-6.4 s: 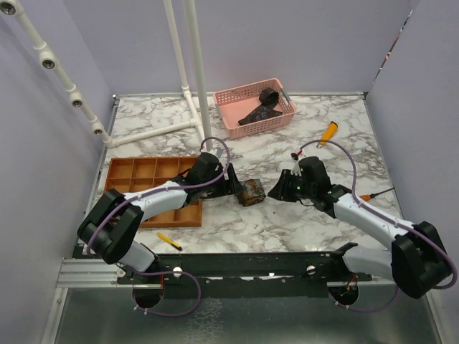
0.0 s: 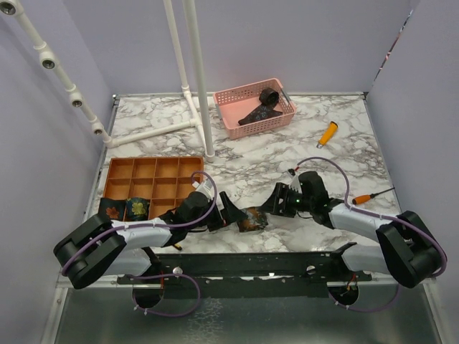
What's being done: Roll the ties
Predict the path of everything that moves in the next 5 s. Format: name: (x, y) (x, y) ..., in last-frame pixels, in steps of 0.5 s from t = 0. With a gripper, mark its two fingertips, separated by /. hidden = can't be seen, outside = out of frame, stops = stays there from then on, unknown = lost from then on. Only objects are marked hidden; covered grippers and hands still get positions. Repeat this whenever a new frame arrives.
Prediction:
rolled brown patterned tie: (252, 219) (253, 220) (254, 220) (255, 221) (256, 221) (257, 221) (259, 222) (260, 222) stops
robot's left gripper: (231, 222)/(246, 215) (241, 223)/(255, 218) (243, 220)/(256, 215) (236, 219)/(251, 213) (246, 218)/(258, 215) (251, 219)/(262, 216) (250, 220)/(262, 215) (252, 222)/(259, 219) (254, 223)/(257, 222) (252, 223)/(263, 219) (242, 221)/(257, 221)
robot's right gripper: (259, 209)/(270, 212) (259, 213)/(269, 216) (260, 212)/(269, 216) (263, 211)/(273, 214) (263, 212)/(269, 215) (262, 212)/(268, 215) (263, 213)/(274, 217) (259, 214)/(267, 219) (260, 219)/(265, 223) (264, 214)/(275, 218) (269, 205)/(283, 209)

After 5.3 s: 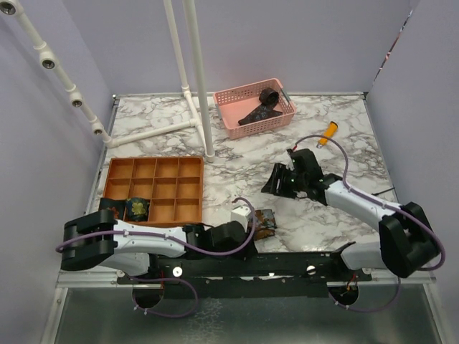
rolled brown patterned tie: (264, 224) (261, 223) (258, 222) (255, 221) (251, 220) (251, 219) (250, 221) (250, 221) (250, 219) (243, 205) (214, 206)
robot's left gripper: (250, 247)/(257, 250) (257, 243)/(258, 243) (253, 234)/(254, 234) (248, 232)/(249, 232) (237, 218)/(241, 219) (236, 207)/(239, 207) (237, 220)/(239, 220) (236, 220)/(238, 220) (235, 221)/(237, 221) (222, 194)/(225, 194) (182, 182)/(187, 182)
robot's right gripper: (263, 190)/(273, 193) (253, 205)/(261, 205) (253, 213)/(261, 213) (253, 207)/(269, 212) (261, 217)/(278, 226) (256, 214)/(271, 226) (252, 216)/(267, 229) (244, 214)/(258, 227) (250, 223)/(251, 224) (245, 203)/(247, 204) (219, 202)/(221, 203)

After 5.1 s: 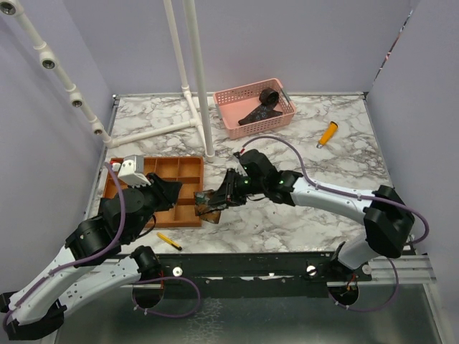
rolled brown patterned tie: (208, 206) (192, 206) (187, 210) (187, 211) (187, 211) (189, 211) (191, 209) stops
robot's left gripper: (175, 183)/(180, 182) (166, 185)/(171, 184) (166, 187)/(171, 186) (168, 189)/(173, 188) (174, 191)/(180, 190) (175, 191)/(181, 190) (184, 195)/(186, 195) (193, 209)/(193, 209) (192, 222)/(192, 222) (192, 226)/(192, 226) (196, 222)/(196, 222)
robot's right gripper: (211, 203)/(213, 204) (192, 204)/(194, 205) (189, 211)/(191, 212) (190, 210)/(192, 211) (191, 211)/(194, 212) (185, 204)/(204, 209) (201, 188)/(214, 190) (200, 181)/(213, 183) (203, 182)/(210, 183) (202, 184)/(209, 185) (203, 195)/(209, 195)

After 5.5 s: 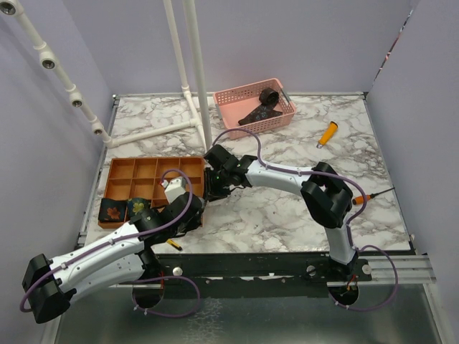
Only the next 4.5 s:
robot's left gripper: (199, 218)/(199, 218) (199, 215)/(200, 215) (197, 212)/(200, 211) (181, 194)/(183, 193) (177, 193)/(179, 193) (178, 195)/(179, 194) (177, 195)/(178, 195) (177, 195)/(179, 195) (171, 194)/(188, 189) (159, 174)/(188, 168)
robot's right gripper: (203, 201)/(208, 201) (200, 197)/(214, 197) (199, 193)/(214, 193) (191, 196)/(208, 198) (187, 202)/(199, 204) (189, 206)/(196, 207) (185, 208)/(195, 209) (191, 199)/(206, 200) (227, 203)/(244, 199) (277, 172)/(296, 177)

